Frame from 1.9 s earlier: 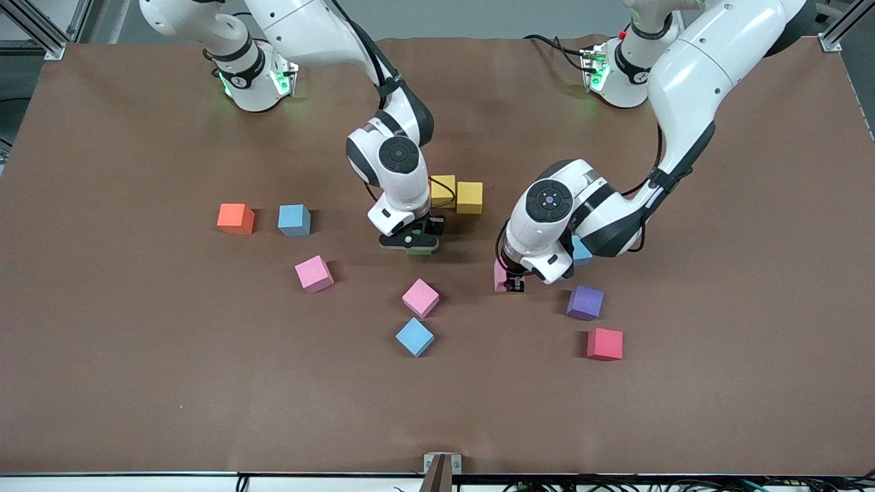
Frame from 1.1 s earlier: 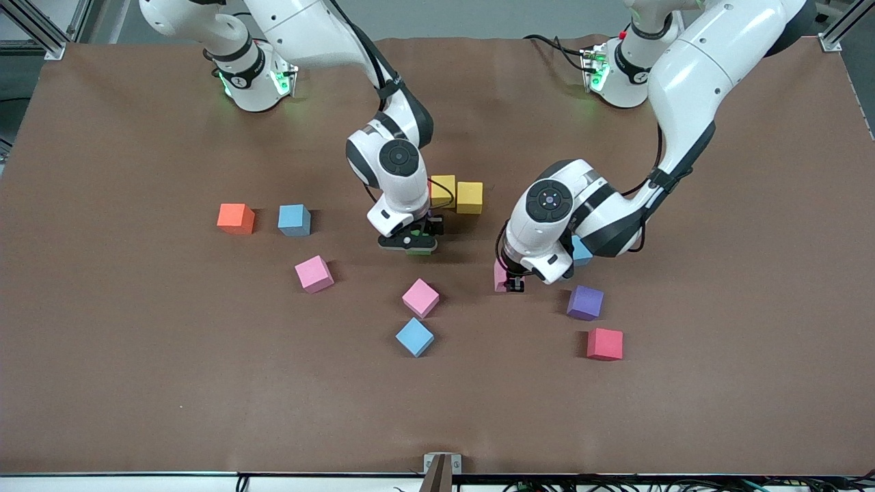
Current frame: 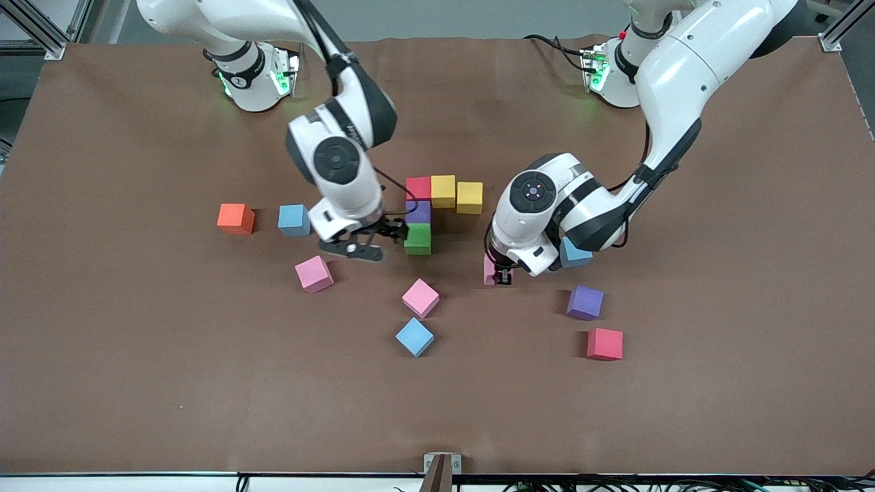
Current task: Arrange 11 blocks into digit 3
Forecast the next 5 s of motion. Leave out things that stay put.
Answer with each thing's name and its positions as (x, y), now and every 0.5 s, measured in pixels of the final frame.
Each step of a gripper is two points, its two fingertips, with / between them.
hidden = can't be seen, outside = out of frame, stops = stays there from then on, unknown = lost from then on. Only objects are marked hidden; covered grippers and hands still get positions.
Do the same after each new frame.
pink block: (498, 269) (479, 256) (464, 250) (455, 251) (447, 248) stops
robot's left gripper: (498, 278)/(498, 257) (478, 263)/(479, 243) (463, 257)/(463, 237) (455, 260)/(455, 240) (445, 255)/(446, 236) (440, 254)/(441, 234) (444, 263)/(445, 231) (458, 265)/(457, 231) (487, 265)/(490, 231) (540, 285)/(545, 249) (575, 297)/(579, 260)
robot's right gripper: (359, 232)/(397, 239) (301, 250)/(339, 263) (327, 256)/(360, 277) (343, 274)/(373, 298) (346, 276)/(377, 300) (361, 272)/(392, 295) (390, 269)/(419, 293) (404, 275)/(431, 299) (403, 281)/(429, 305) (404, 287)/(430, 311) (404, 292)/(427, 311)

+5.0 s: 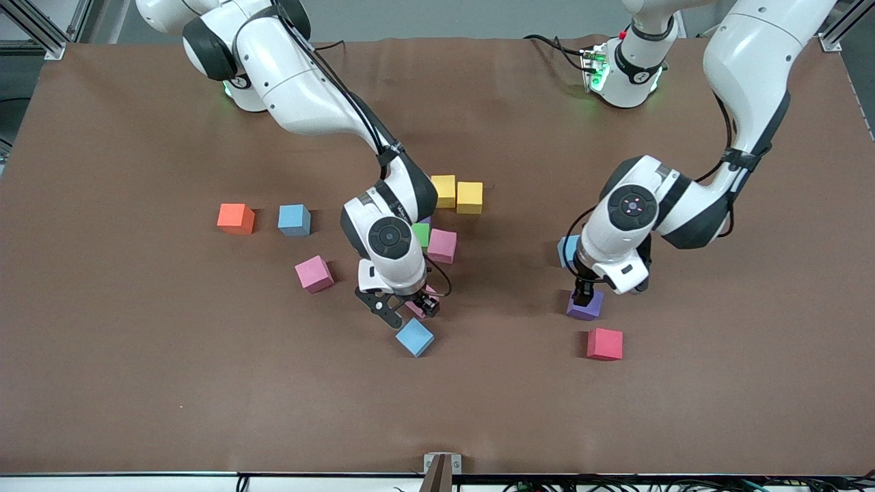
pink block: (420, 298) (418, 296) (420, 283) (418, 271) (416, 265) stops
purple block: (585, 303) (585, 303) (585, 303) (585, 303) (585, 304) (569, 300) (539, 289) (515, 275) (508, 272) (501, 269) (493, 267)
robot's left gripper: (576, 297)/(580, 261) (596, 306)/(601, 271) (596, 318)/(600, 282) (594, 321)/(598, 285) (586, 323)/(590, 288) (581, 317)/(584, 295) (540, 301)/(541, 281) (509, 284)/(510, 264) (504, 281)/(506, 261) (497, 278)/(499, 259) (490, 275)/(492, 256)
robot's right gripper: (404, 292)/(427, 311) (407, 297)/(429, 301) (407, 286)/(428, 287) (405, 277)/(426, 277) (406, 275)/(425, 275) stops

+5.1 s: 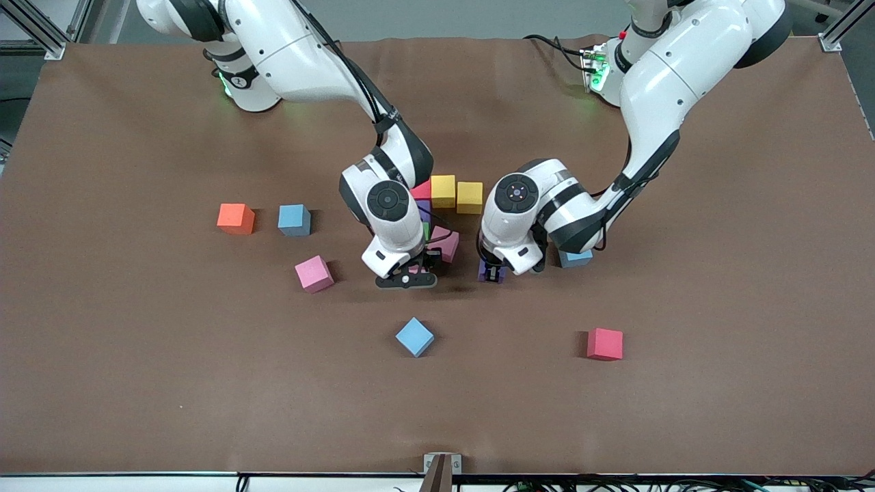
purple block: (492, 267) (485, 272) (484, 273) (484, 273) (483, 273) (478, 273) (470, 270) (464, 265) (466, 263) (468, 260) (467, 256)
robot's left gripper: (489, 276)/(491, 256) (482, 283)/(484, 263) (480, 284)/(482, 264) (480, 284)/(482, 264) (480, 284)/(482, 265) (474, 282)/(477, 263) (468, 279)/(470, 259) (460, 273)/(462, 253) (463, 273)/(465, 254) (465, 270)/(467, 251) (466, 263)/(469, 244)
robot's right gripper: (406, 270)/(425, 269) (405, 268)/(424, 267) (405, 268)/(425, 267) (405, 267)/(425, 267) (397, 265)/(432, 263) (395, 268)/(432, 267) (335, 277)/(373, 284) (330, 281)/(367, 293) (349, 294)/(381, 315) (370, 305)/(397, 331) (352, 307)/(382, 331)

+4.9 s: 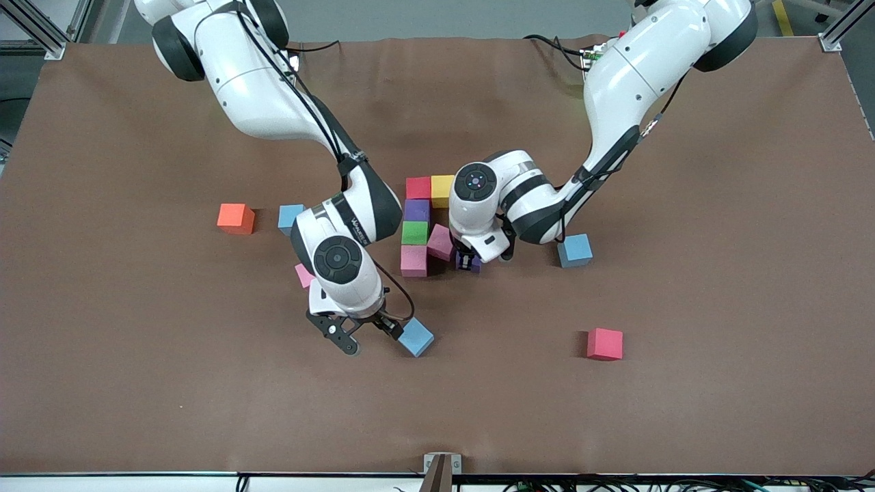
pink block: (314, 273) (314, 273) (314, 273) (314, 273) (314, 273) (314, 273) (315, 274) (326, 277) (353, 283) (381, 288) (403, 293)
robot's left gripper: (466, 265)/(469, 246) (466, 260)/(469, 241) (464, 256)/(467, 237) (462, 254)/(465, 235) (463, 253)/(463, 234) (462, 252)/(462, 232) (462, 253)/(462, 231) (465, 256)/(465, 223) (468, 253)/(468, 218) (503, 270)/(506, 233) (570, 304)/(570, 265)
robot's right gripper: (361, 308)/(390, 332) (309, 297)/(335, 324) (299, 258)/(320, 285) (301, 255)/(320, 283) (302, 259)/(319, 284) (302, 259)/(317, 286) (305, 263)/(315, 283) (314, 269)/(323, 282) (341, 276)/(356, 282) (369, 283)/(387, 284) (394, 290)/(411, 291)

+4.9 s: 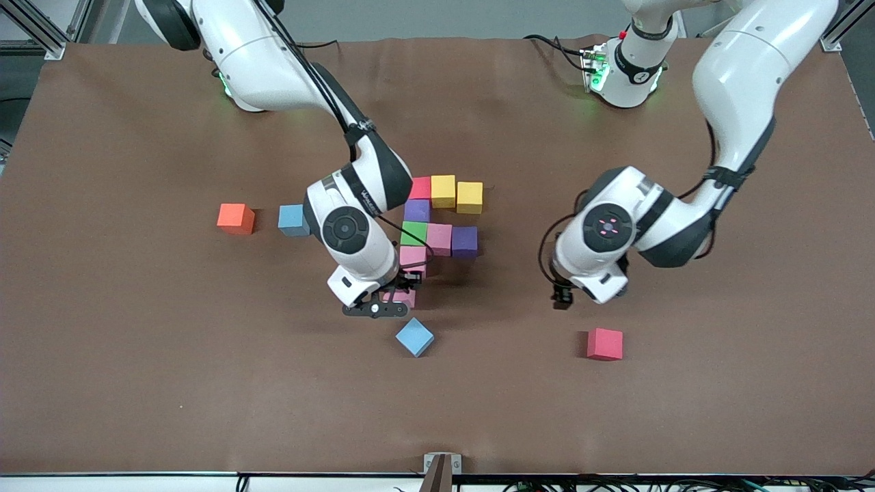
red block: (604, 344) (604, 344) (604, 344) (604, 344) (604, 344) (603, 344) (602, 345) (602, 346) (602, 346) (602, 345) (587, 338)
robot's left gripper: (554, 296)/(555, 258) (606, 324)/(605, 284) (622, 342)/(622, 304) (618, 352)/(617, 314) (614, 358)/(614, 320) (611, 359)/(612, 322) (614, 363)/(615, 325) (612, 363)/(613, 325) (610, 365)/(611, 327) (606, 362)/(607, 329) (593, 353)/(594, 329)
robot's right gripper: (388, 289)/(406, 289) (402, 294)/(419, 294) (401, 291)/(418, 292) (403, 287)/(420, 287) (403, 286)/(420, 287) (403, 285)/(420, 285) (404, 284)/(421, 284) (402, 285)/(422, 285) (393, 285)/(430, 286) (389, 280)/(427, 282) (323, 282)/(366, 287)

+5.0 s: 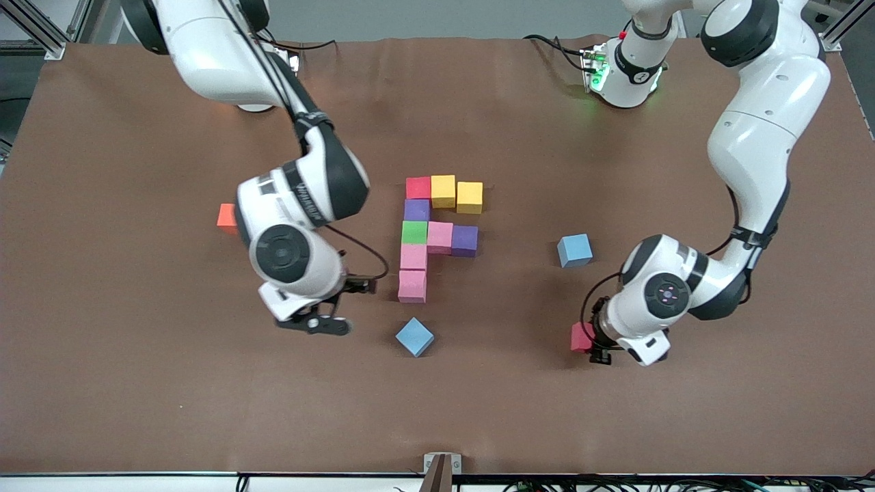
red block: (587, 338) (522, 320) (478, 302) (457, 296) (442, 293) stops
robot's left gripper: (592, 353)/(592, 329) (523, 332)/(524, 308) (479, 313)/(481, 290) (458, 307)/(459, 285) (442, 305)/(444, 284) (438, 303)/(440, 282) (439, 312)/(442, 278) (446, 310)/(448, 275) (489, 310)/(494, 272) (552, 281)/(569, 248) (559, 255)/(586, 233)
robot's right gripper: (321, 283)/(364, 288) (229, 294)/(275, 298) (154, 279)/(201, 279) (82, 249)/(134, 247) (46, 246)/(102, 245) (50, 244)/(105, 243) (61, 245)/(116, 243) (69, 243)/(124, 240) (50, 226)/(107, 223) (37, 200)/(96, 197) (33, 181)/(93, 178)

